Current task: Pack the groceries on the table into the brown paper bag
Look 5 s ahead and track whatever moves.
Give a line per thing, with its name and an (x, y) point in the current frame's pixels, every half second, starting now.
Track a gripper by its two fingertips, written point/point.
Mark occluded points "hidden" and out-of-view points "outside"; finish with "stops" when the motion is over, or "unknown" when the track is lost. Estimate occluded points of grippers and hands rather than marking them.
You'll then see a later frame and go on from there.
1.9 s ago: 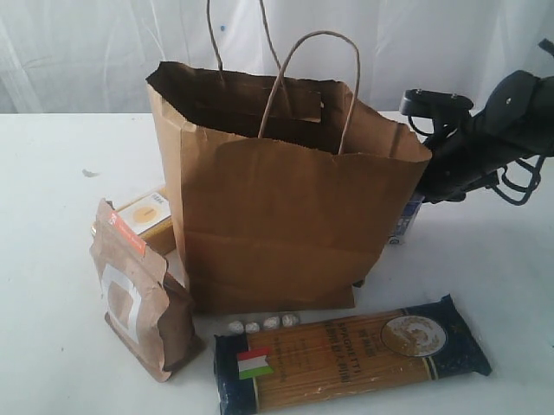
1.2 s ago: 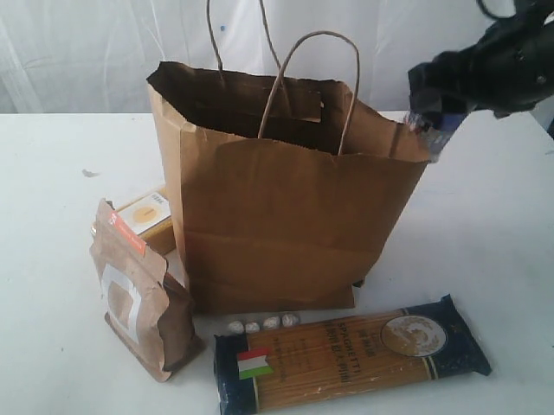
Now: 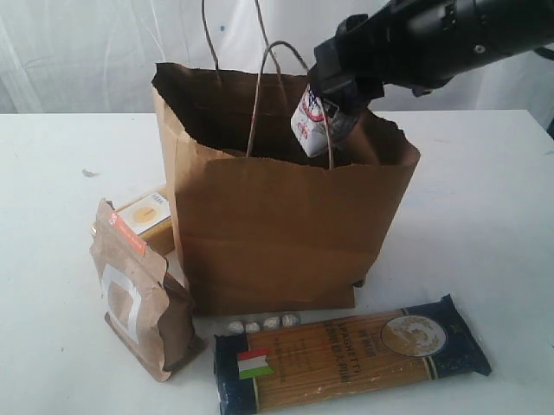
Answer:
small blue and white carton: (325, 121) (318, 147) hidden hidden hidden hidden hidden hidden hidden hidden hidden
robot's right gripper: (315, 85)/(359, 76) (303, 136)/(341, 126) (290, 128)/(348, 114) (297, 90)/(360, 77) outside (528, 104)/(528, 104) (530, 194)/(530, 194) (510, 207)/(510, 207) (518, 247)/(518, 247) (551, 326)/(551, 326) outside

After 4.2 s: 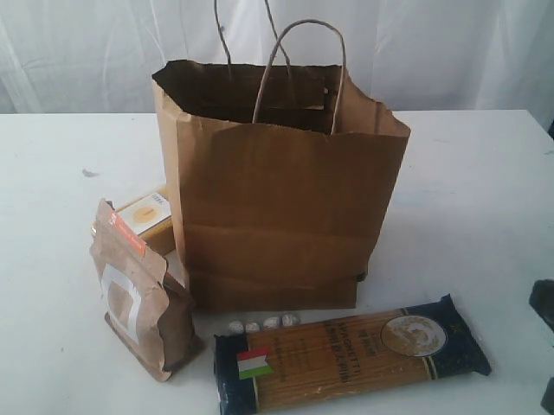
robot's left gripper: outside outside outside outside outside outside outside (13, 193)/(30, 181) (31, 188)/(92, 149) (11, 197)/(81, 182) (59, 204)/(111, 210)
robot's right gripper: (536, 291)/(537, 291) outside outside outside stops

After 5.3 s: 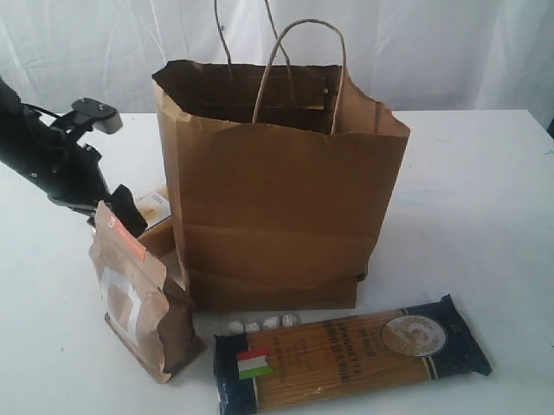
jar of yellow grain: (149, 225) (145, 224) (124, 224) (107, 219) (90, 241) (65, 298) (72, 287) (78, 277) (76, 281) stops
brown pouch with orange label: (143, 296) (134, 298) (134, 298) (134, 298) (128, 313) (107, 374) (115, 384) (122, 393) stops
robot's left gripper: (100, 206)/(142, 228) (98, 227)/(133, 263) (73, 243)/(117, 269) (53, 212)/(105, 235) (35, 246)/(89, 269) (3, 338)/(59, 363) (20, 303)/(77, 325) (24, 300)/(82, 320) (18, 296)/(87, 316) (28, 252)/(97, 271) (45, 258)/(111, 275)

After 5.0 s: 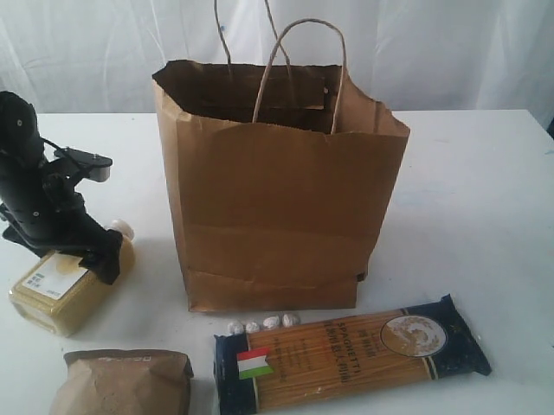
jar of yellow grain: (73, 280) (65, 271) (51, 207) (76, 126) (131, 60) (184, 12) (229, 40) (237, 85) (234, 102) (226, 111) (224, 112)
robot's left gripper: (45, 258)/(111, 275) (53, 271)/(110, 284) (25, 210)/(88, 228) (44, 21)/(112, 20) outside outside (223, 5)/(274, 20) (228, 77)/(272, 96) (240, 90)/(275, 119) (234, 78)/(275, 105) (234, 72)/(276, 98)

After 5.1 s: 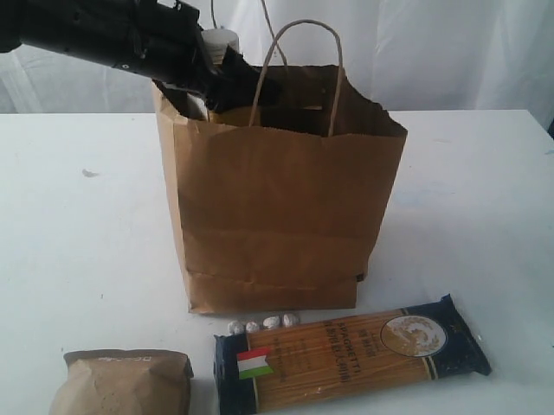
robot's left gripper: (235, 60)/(278, 87) (198, 29)/(249, 59) outside/(238, 21) outside outside (5, 40)/(48, 48) (29, 224)/(71, 242) (67, 315)/(96, 359) (75, 311)/(109, 362) (87, 307)/(117, 359) (100, 322)/(127, 374)

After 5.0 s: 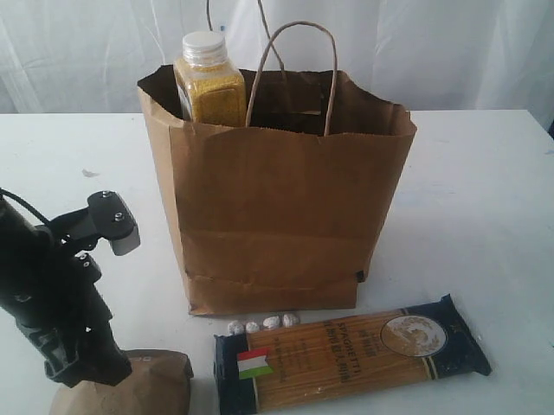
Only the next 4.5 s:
brown pouch with orange label: (122, 393) (124, 393) (105, 371) (86, 349) (76, 332) (74, 331) (73, 330) (73, 330) (73, 330) (69, 311)
robot's left gripper: (100, 322)/(127, 374) (107, 360)/(129, 395) (101, 358)/(129, 377) (27, 297)/(30, 299) (5, 264)/(8, 266) (14, 266)/(39, 274) (95, 328)/(130, 363) (75, 322)/(115, 373) (95, 351)/(127, 405) (77, 356)/(82, 365)

